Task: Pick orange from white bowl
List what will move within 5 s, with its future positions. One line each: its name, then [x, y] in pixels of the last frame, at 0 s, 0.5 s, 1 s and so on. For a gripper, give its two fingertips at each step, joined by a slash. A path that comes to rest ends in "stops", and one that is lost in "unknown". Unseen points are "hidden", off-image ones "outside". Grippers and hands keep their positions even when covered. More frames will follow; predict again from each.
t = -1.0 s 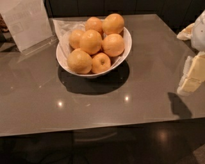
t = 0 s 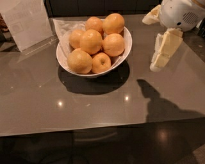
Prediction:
white gripper with cream fingers: [154, 69]/[143, 21] [138, 53]/[126, 9] [136, 47]/[125, 2] [125, 49]/[112, 9] [113, 50]/[99, 15] [109, 50]/[95, 15] [102, 54]/[88, 20] [101, 57]/[85, 24] [99, 59]/[82, 28] [95, 59]/[83, 31] [91, 55]/[85, 33]

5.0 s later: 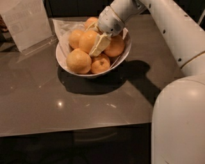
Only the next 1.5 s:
orange: [90, 42] [90, 41] [91, 38] [98, 35]
white gripper with cream fingers: [91, 55]/[85, 33] [91, 55]/[85, 32] [91, 52]/[85, 28] [97, 51]/[93, 23]

